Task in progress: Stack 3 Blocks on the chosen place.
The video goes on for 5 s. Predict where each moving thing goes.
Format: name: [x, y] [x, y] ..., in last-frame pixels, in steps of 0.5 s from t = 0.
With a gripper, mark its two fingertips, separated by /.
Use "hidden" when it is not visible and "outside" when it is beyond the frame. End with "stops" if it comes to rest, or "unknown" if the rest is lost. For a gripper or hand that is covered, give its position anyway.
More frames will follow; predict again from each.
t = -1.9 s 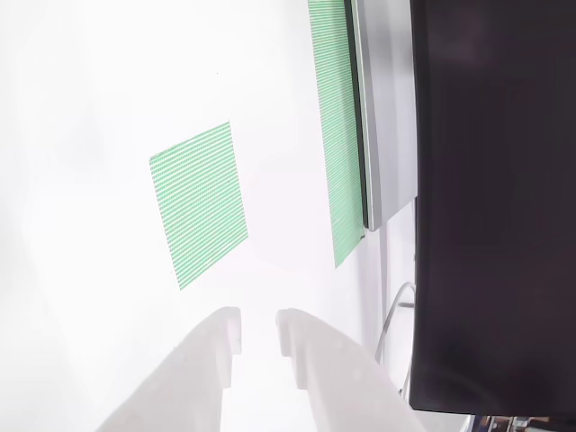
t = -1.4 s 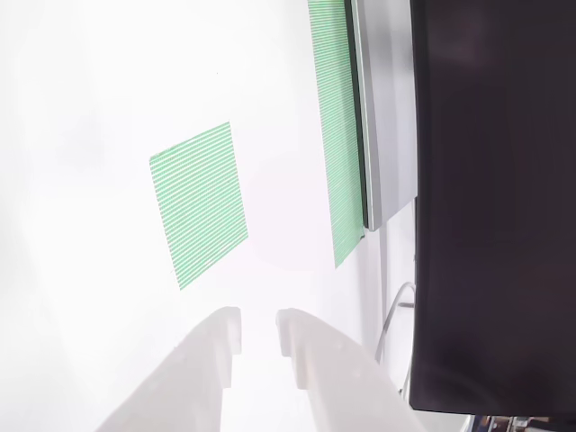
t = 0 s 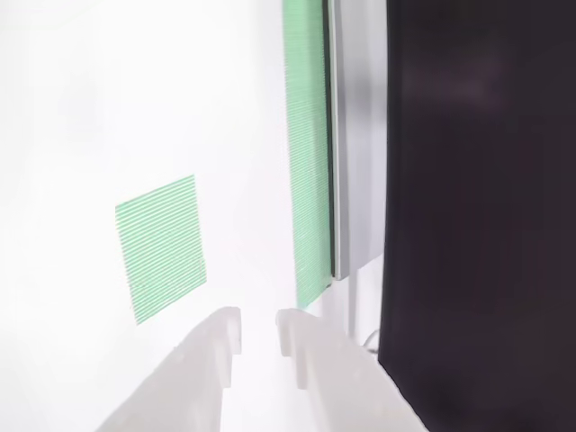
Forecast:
black block with seam: hidden hidden hidden hidden [267, 35] [321, 143] [300, 169] [302, 233] [320, 272] [340, 304] [355, 328]
scuffed black block: hidden hidden hidden hidden [507, 135] [530, 271] [503, 291] [431, 383] hidden hidden hidden
white gripper: [237, 309]/[280, 311] [237, 307]/[280, 310] [237, 307]/[280, 309] [237, 306]/[280, 309] [237, 307]/[280, 309] [237, 308]/[290, 309] [237, 307]/[343, 302] [237, 306]/[420, 300] [237, 306]/[456, 302] [237, 307]/[481, 304] [236, 307]/[499, 306]

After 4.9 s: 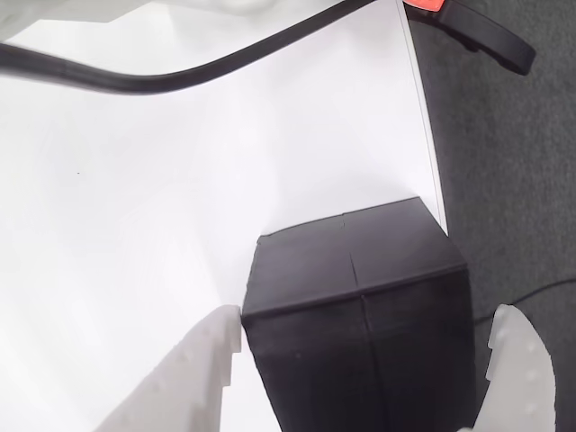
black block with seam: [356, 328] [353, 328] [351, 328] [351, 319] [351, 317] [351, 317] [351, 319] [351, 321] [350, 324] [353, 336] hidden
white gripper: [237, 307]/[501, 306] [234, 307]/[490, 305] [232, 307]/[478, 304] [232, 306]/[476, 303] [232, 305]/[476, 303] [232, 304]/[476, 302] [232, 305]/[476, 303] [232, 306]/[475, 303] [232, 307]/[475, 304] [236, 307]/[492, 306] [237, 307]/[499, 306]

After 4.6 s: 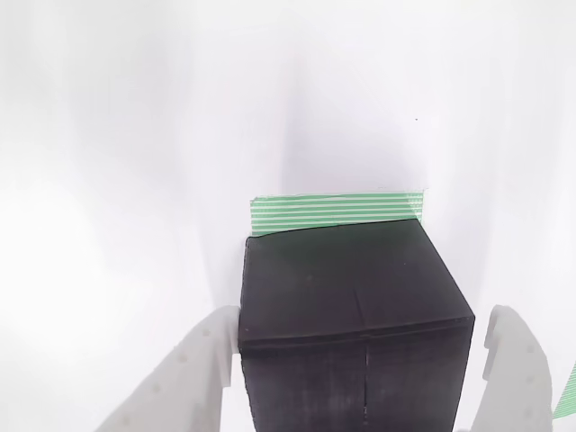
black block with seam: [354, 338] hidden hidden hidden hidden hidden hidden hidden hidden [140, 427] [203, 301]
scuffed black block: hidden hidden hidden [390, 163] [344, 221] [347, 233] [362, 259] [357, 269] [353, 279] stops
white gripper: [237, 307]/[497, 306] [237, 307]/[499, 306] [237, 307]/[501, 306] [237, 307]/[503, 306] [237, 306]/[506, 306] [237, 306]/[519, 308] [236, 306]/[517, 308] [233, 306]/[501, 306] [230, 306]/[484, 304] stops

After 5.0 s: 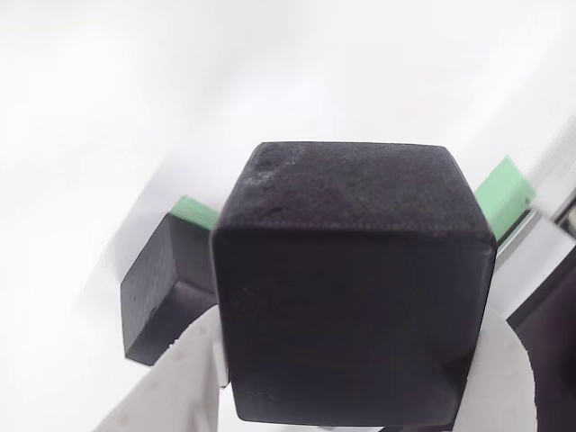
black block with seam: [203, 301] [267, 238] [332, 175] [343, 181] [331, 177] hidden hidden hidden hidden hidden hidden
white gripper: [230, 306]/[484, 304] [230, 306]/[484, 304] [230, 306]/[484, 304] [230, 307]/[484, 304] [234, 306]/[485, 303] [235, 306]/[495, 305] [236, 307]/[505, 307] [237, 307]/[506, 308] stops

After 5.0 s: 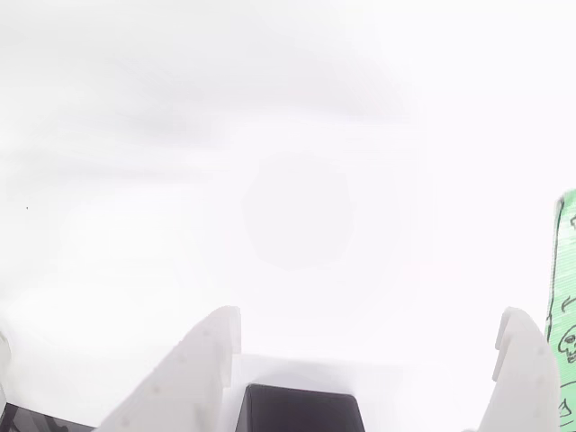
smooth black block: [300, 428] [302, 388] [310, 325] [330, 306] [355, 303] [339, 283] [324, 278] [327, 281] [363, 293] [359, 313] [351, 323]
white gripper: [237, 307]/[509, 308] [237, 307]/[512, 309] [237, 307]/[513, 308] [237, 307]/[513, 308] [237, 307]/[513, 308] [237, 307]/[513, 308] [237, 307]/[513, 308] [237, 307]/[513, 308] [237, 307]/[513, 308] [235, 307]/[493, 305] [233, 307]/[476, 303]

